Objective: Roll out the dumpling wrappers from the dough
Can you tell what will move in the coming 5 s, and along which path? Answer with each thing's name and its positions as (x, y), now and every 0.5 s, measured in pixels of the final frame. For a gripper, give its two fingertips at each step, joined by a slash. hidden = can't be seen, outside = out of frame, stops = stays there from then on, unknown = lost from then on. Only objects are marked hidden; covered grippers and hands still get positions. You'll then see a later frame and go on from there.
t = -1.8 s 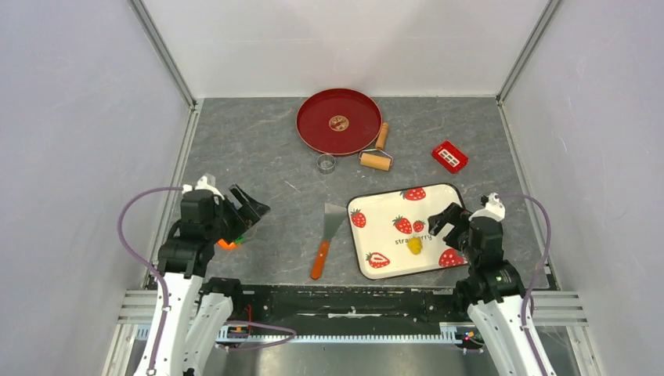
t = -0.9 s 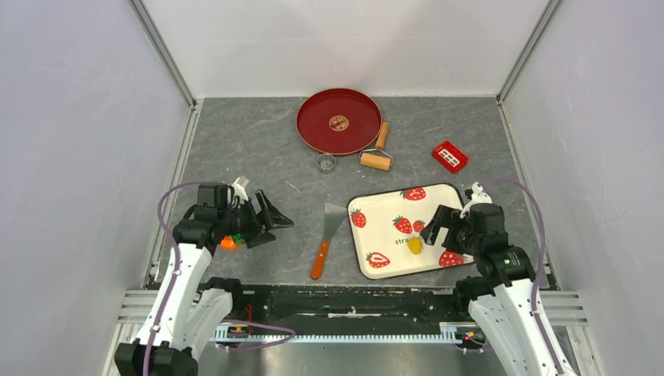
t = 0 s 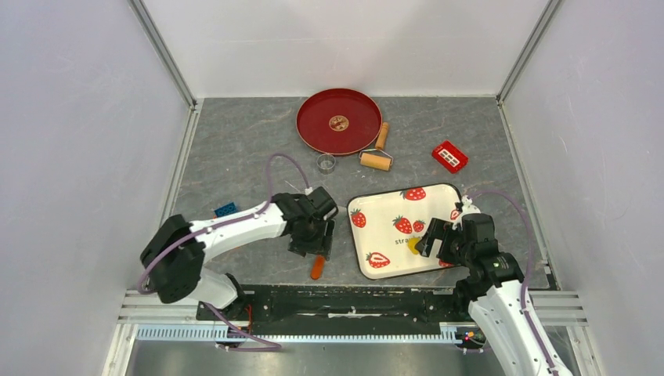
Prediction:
metal spatula with orange handle: (327, 239) (325, 240) (306, 229) (289, 224) (273, 228) stops
strawberry-print tray: (408, 231) (408, 231) (408, 231) (408, 231) (408, 231) (408, 231) (408, 231) (409, 231) (390, 230) (370, 230) (363, 238)
yellow dough: (414, 245) (414, 245) (414, 245) (414, 245) (414, 245) (414, 245) (414, 245) (415, 245) (395, 244) (372, 245) (360, 253)
robot's left gripper: (307, 255)/(328, 257) (312, 260)/(322, 264) (314, 257)/(319, 259) (275, 243)/(281, 242) (265, 247)/(282, 244) (294, 238)/(314, 236) (350, 241)/(363, 237) (357, 244)/(360, 243) (352, 242)/(352, 242) (310, 239)/(310, 239) (301, 246)/(304, 246)

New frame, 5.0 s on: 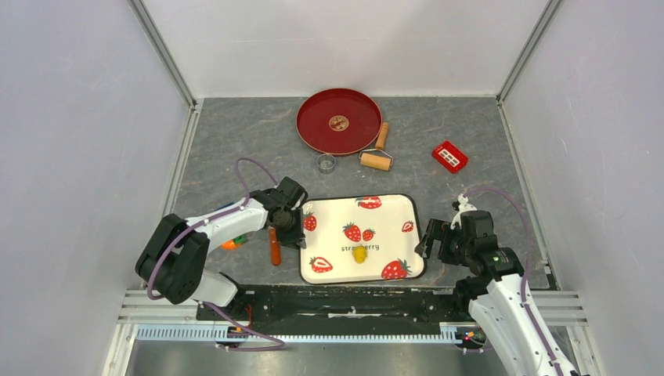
wooden dough roller: (379, 150) (379, 150) (379, 150) (379, 150) (379, 150) (378, 151) (379, 157) (384, 166) (390, 173) (399, 200) (402, 223)
robot's left gripper: (299, 246)/(304, 246) (292, 233)/(310, 231) (302, 224)/(314, 224) (309, 231)/(320, 232) (310, 239)/(321, 240) (310, 241)/(321, 242) (310, 241)/(320, 242) (311, 240)/(322, 240) (311, 240)/(322, 239) (312, 240)/(324, 239) (319, 238)/(331, 236)
robot's right gripper: (416, 249)/(442, 254) (414, 247)/(440, 252) (405, 214)/(430, 218) (389, 171)/(411, 173) (381, 148)/(396, 151) (382, 151)/(387, 154) (380, 162)/(380, 162) (387, 170)/(388, 170) (393, 178)/(393, 178) (401, 204)/(401, 204) (404, 225)/(417, 226)

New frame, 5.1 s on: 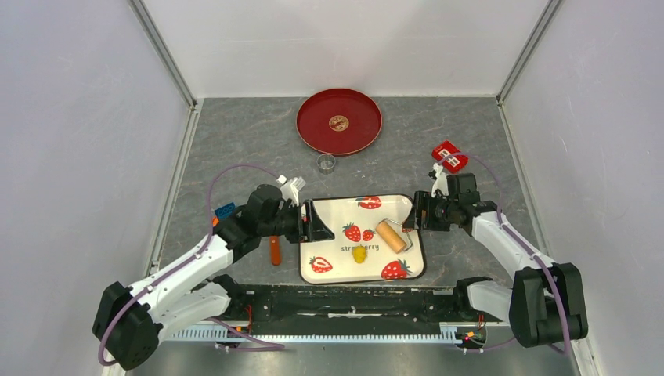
wooden dough roller: (403, 230) (404, 229) (405, 227) (412, 220) (418, 213) (419, 210) (421, 211) (422, 210) (422, 210) (415, 209) (396, 209)
robot's left gripper: (322, 236)/(334, 235) (339, 240)/(352, 242) (342, 240)/(355, 242) (342, 239)/(356, 241) (346, 242)/(360, 245) (383, 242)/(396, 247) (413, 233)/(428, 236) (418, 233)/(422, 233) (413, 230)/(420, 231) (416, 228)/(416, 228) (384, 225)/(384, 225)
robot's right gripper: (404, 225)/(422, 226) (410, 215)/(429, 222) (413, 209)/(424, 218) (416, 211)/(419, 214) (429, 193)/(433, 195) (432, 193)/(436, 196) (433, 199)/(437, 202) (435, 199)/(439, 203) (434, 200)/(437, 204) (432, 201)/(435, 205) (422, 199)/(436, 212)

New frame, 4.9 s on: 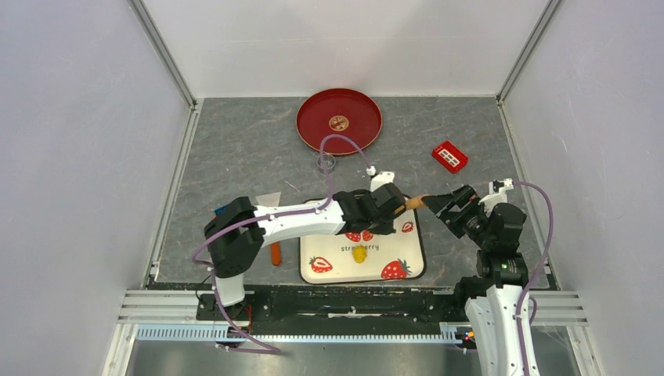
wooden dough roller: (403, 208) (347, 217) (332, 246) (325, 260) (325, 262) (325, 263) (325, 264) (326, 266) (331, 265) (341, 257) (352, 251)
robot's left gripper: (391, 227)/(391, 227) (338, 237)/(338, 237) (319, 271)/(319, 271) (317, 280)/(317, 280) (317, 282)/(317, 282) (319, 281)/(319, 281) (319, 282)/(319, 282) (319, 284)/(319, 284) (322, 275)/(338, 279) (344, 255)/(359, 254) (307, 233)/(324, 228)
robot's right gripper: (423, 198)/(437, 212) (412, 216)/(430, 223) (396, 231)/(412, 234) (370, 243)/(385, 243) (335, 264)/(349, 259) (331, 259)/(340, 256) (329, 262)/(337, 259) (331, 266)/(335, 265) (335, 270)/(340, 268) (347, 259)/(353, 257) (355, 253)/(361, 251)

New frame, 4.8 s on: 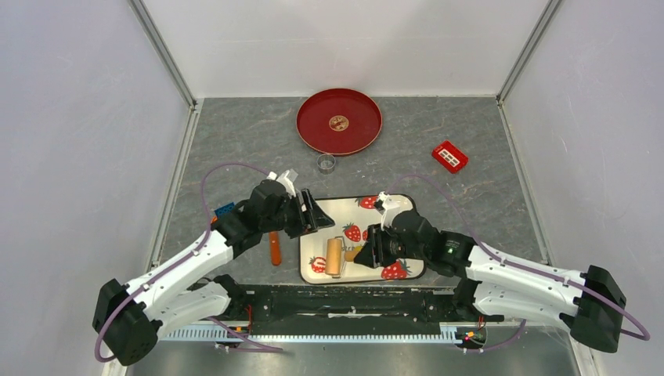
wooden dough roller: (350, 254) (356, 242) (363, 230) (369, 227) (369, 231) (371, 233) (376, 229) (375, 230) (373, 232) (371, 236) (373, 238)
robot's left gripper: (319, 228)/(334, 223) (296, 251)/(313, 247) (295, 262)/(310, 258) (301, 258)/(311, 255) stops
robot's right gripper: (355, 259)/(361, 256) (359, 239)/(365, 236) (368, 231)/(375, 228) (371, 226)/(379, 224) (373, 231)/(381, 227) (368, 238)/(376, 234) (381, 224)/(389, 219) (380, 222)/(388, 217) (371, 236)/(378, 230) (367, 244)/(375, 238) (368, 245)/(375, 239)

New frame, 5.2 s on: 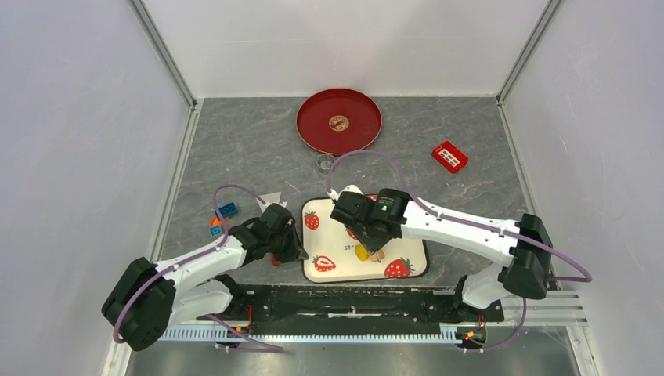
wooden dough roller: (376, 238) (376, 240) (368, 236) (373, 240) (368, 238) (367, 239) (365, 241) (361, 244) (356, 249) (357, 238) (368, 239)
robot's right gripper: (372, 246)/(379, 240) (372, 247)/(380, 241) (364, 242)/(371, 236) (370, 249)/(377, 242) (362, 242)/(369, 236) (364, 247)/(371, 241) (362, 250)/(370, 244) (358, 254)/(365, 248) (354, 261)/(361, 255) (357, 244)/(365, 239) (370, 249)/(378, 244)

